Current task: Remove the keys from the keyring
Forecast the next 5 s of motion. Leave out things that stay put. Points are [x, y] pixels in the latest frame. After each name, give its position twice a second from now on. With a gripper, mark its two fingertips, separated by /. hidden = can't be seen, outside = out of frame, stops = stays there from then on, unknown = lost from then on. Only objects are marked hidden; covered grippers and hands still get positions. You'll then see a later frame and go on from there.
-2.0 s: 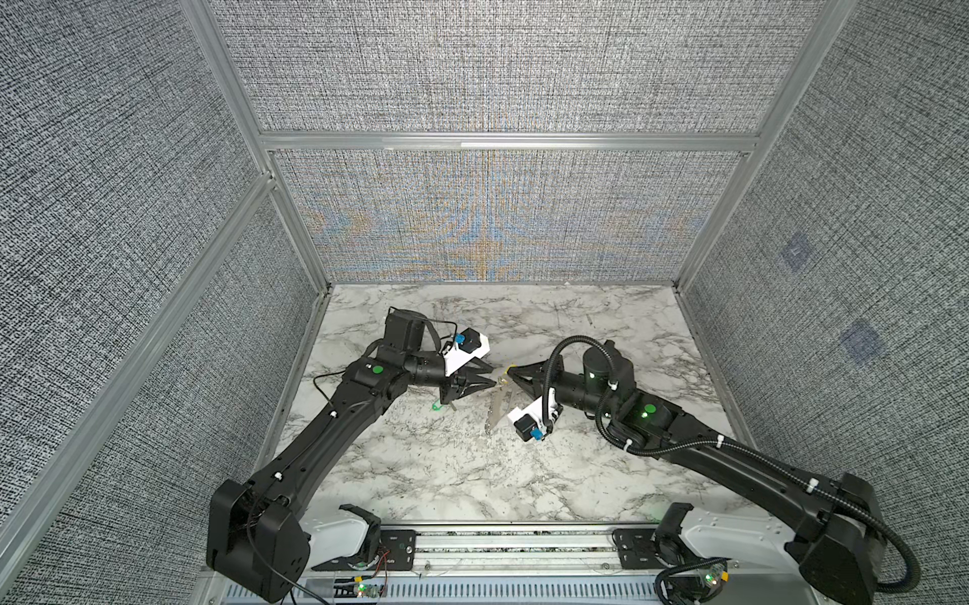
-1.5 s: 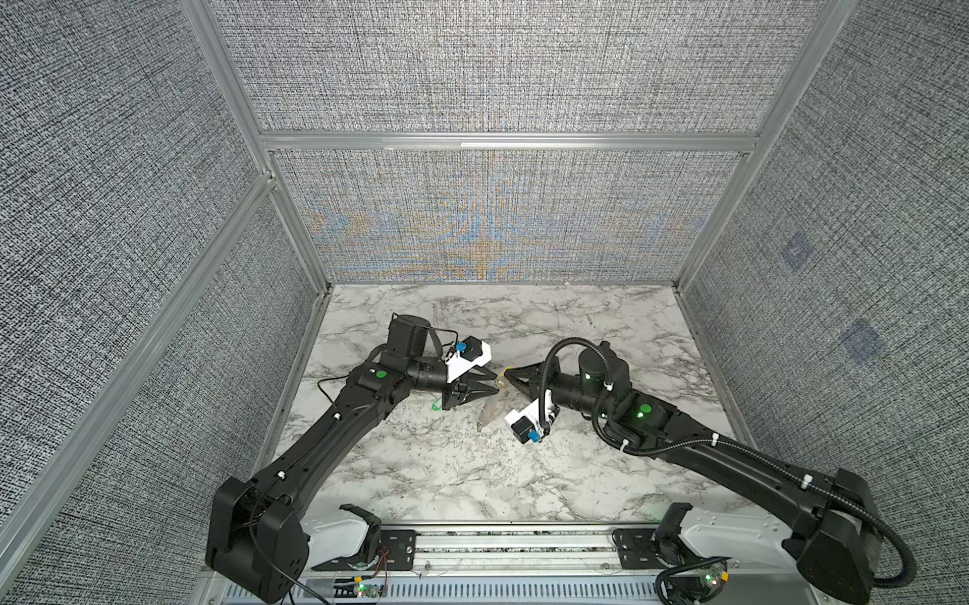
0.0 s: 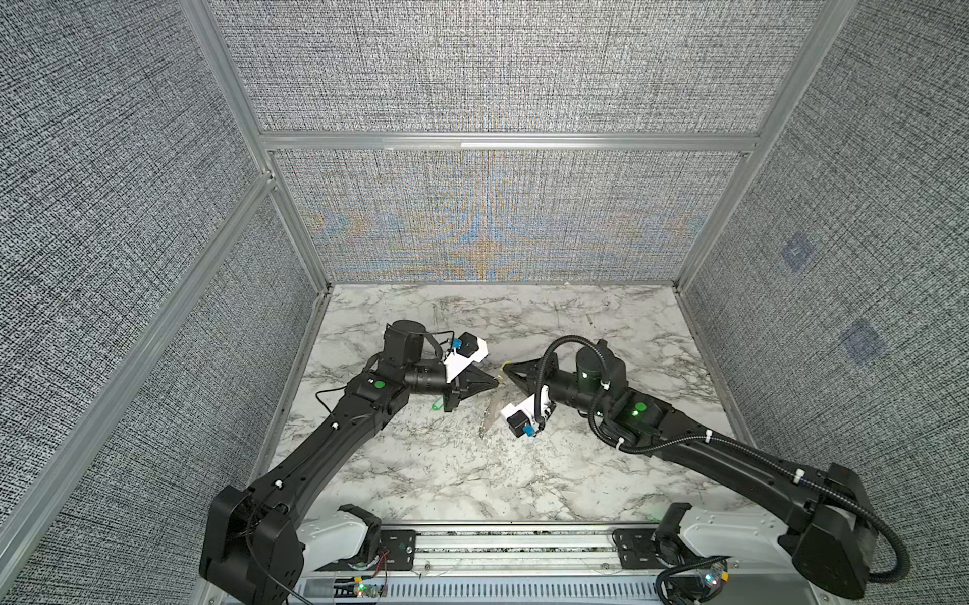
right gripper: [503, 366]/[503, 369] [503, 357]/[510, 370] [525, 348]/[530, 368] [530, 352]/[531, 371] [538, 353]/[530, 364] [529, 352]/[530, 366] [521, 354]/[525, 372] [517, 355]/[521, 375] [515, 356]/[523, 376] stops

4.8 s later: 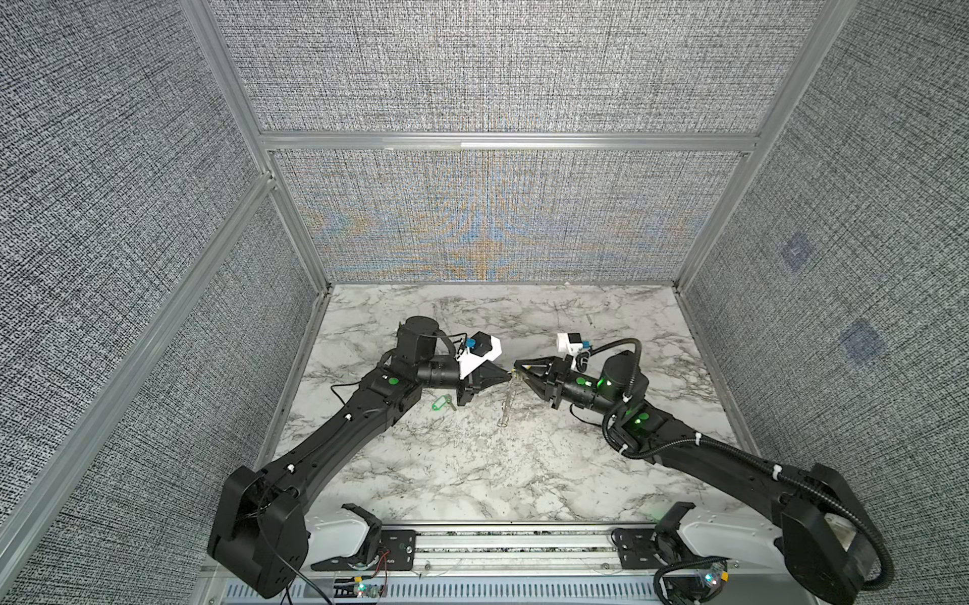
yellow-capped key: [518, 369] [518, 366] [519, 359] [516, 357] [515, 356] [515, 355] [516, 354] [520, 354] [528, 356] stops
right gripper: [513, 363]/[521, 375] [515, 363]/[517, 370] [512, 359]/[513, 364] [508, 356]/[510, 361] [508, 355]/[509, 359] [509, 354]/[510, 358] [510, 352]/[512, 357] [514, 352]/[514, 358] [522, 356]/[523, 361] stops

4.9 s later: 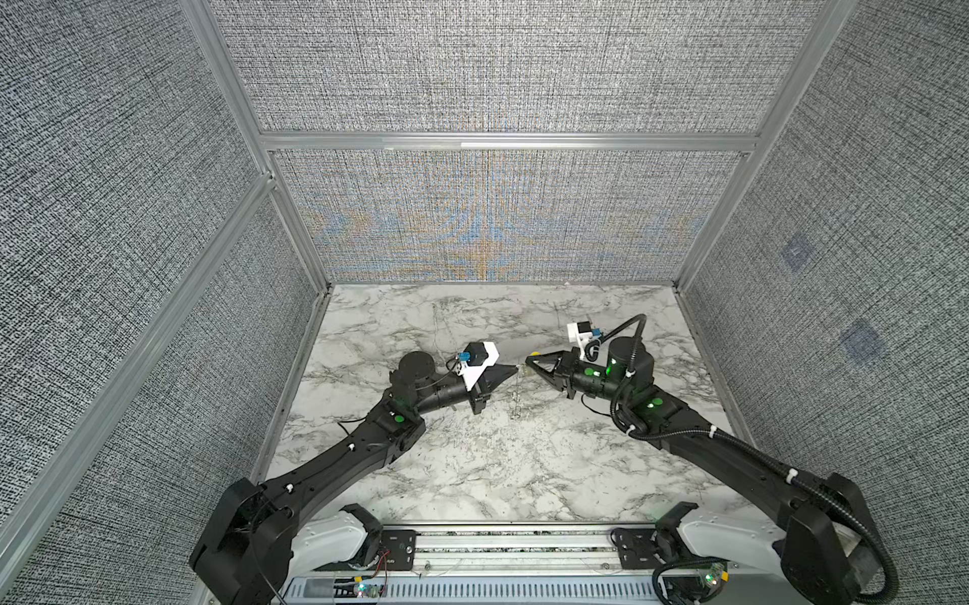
yellow-capped key: [533, 357] [536, 360] [553, 374] [547, 390] stops
keyring with flat grey metal tag: [515, 396] [515, 396] [501, 399] [498, 405] [498, 402] [502, 388] [499, 383] stops
left gripper: [516, 366]/[518, 371] [516, 365]/[518, 369] [500, 378]/[501, 383] [494, 386]/[495, 389] [497, 377]/[498, 381] [502, 356]/[503, 361] [498, 350]/[498, 358] [475, 348]/[478, 356] [386, 357]/[415, 352] [338, 383]/[384, 374] [344, 374]/[393, 365]
right gripper: [525, 357]/[527, 361] [530, 360]/[531, 365] [548, 371]/[550, 375] [542, 384]/[544, 389] [545, 377]/[551, 384] [575, 377]/[579, 388] [594, 373]/[594, 391] [608, 373]/[605, 397] [619, 385]/[624, 405] [622, 373]/[661, 379] [622, 360]/[662, 367]

